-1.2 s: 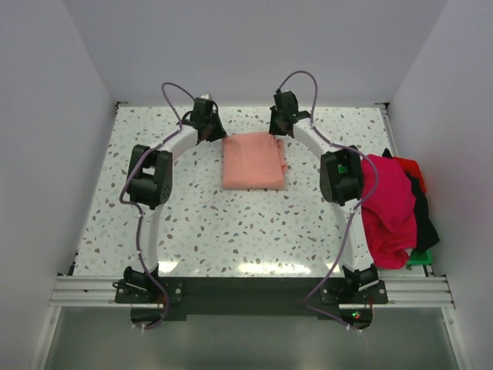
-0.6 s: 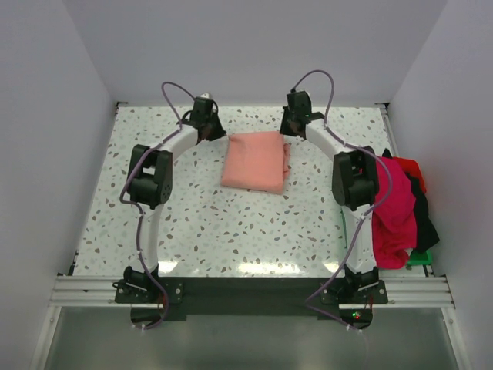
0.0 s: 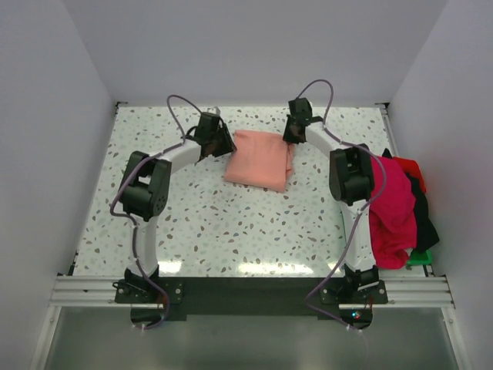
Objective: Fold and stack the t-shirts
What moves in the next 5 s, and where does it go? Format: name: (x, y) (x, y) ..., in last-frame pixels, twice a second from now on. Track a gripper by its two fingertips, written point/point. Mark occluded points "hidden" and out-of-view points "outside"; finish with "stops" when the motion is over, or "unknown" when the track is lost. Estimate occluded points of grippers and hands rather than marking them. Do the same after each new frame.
folded salmon-pink t-shirt: (260, 160) (260, 171) (253, 195) (250, 199) (250, 199) (251, 196) (256, 191) (255, 192) (255, 192) (255, 192) (247, 183)
robot's left gripper: (229, 151)/(236, 148) (238, 175)/(241, 174) (221, 201)/(228, 199) (210, 170)/(219, 166) (218, 172)/(226, 169) (222, 169)/(222, 169) (232, 150)/(232, 150) (223, 152)/(239, 149) (216, 167)/(234, 164) (217, 180)/(234, 177) (221, 186)/(235, 182)
robot's right gripper: (288, 140)/(288, 140) (286, 147)/(286, 147) (275, 171)/(275, 171) (273, 166)/(273, 166) (273, 166)/(273, 166) (277, 160)/(277, 160) (288, 164)/(288, 164) (287, 169)/(299, 171) (281, 183)/(299, 186) (285, 198)/(286, 198) (275, 179)/(275, 179)

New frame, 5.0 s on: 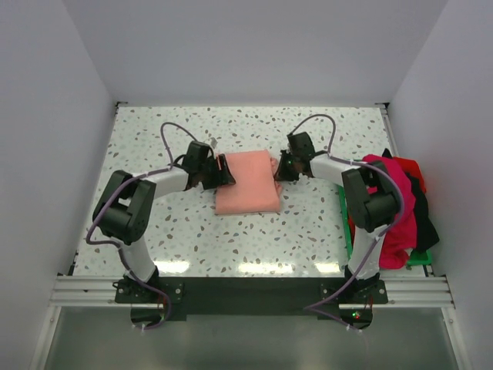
folded salmon-pink t-shirt: (246, 182) (234, 173) (175, 147) (165, 147) (165, 147) (160, 143) (153, 137) (149, 129) (147, 123) stops
robot's left gripper: (222, 186)/(235, 182) (220, 176)/(221, 175) (154, 154)/(154, 153) (149, 165)/(153, 152) (135, 165)/(142, 152) (160, 169)/(172, 161) (156, 155)/(167, 146) (148, 145)/(158, 135) (154, 139)/(165, 127) (151, 142)/(164, 129) (185, 173)/(202, 164)
robot's right gripper: (275, 179)/(275, 179) (269, 166)/(288, 170) (276, 165)/(295, 169) (274, 170)/(294, 172) (272, 170)/(292, 172) (272, 171)/(291, 173) (272, 171)/(291, 173) (272, 172)/(291, 174) (272, 174)/(291, 176) (273, 173)/(293, 175) (284, 169)/(306, 170)

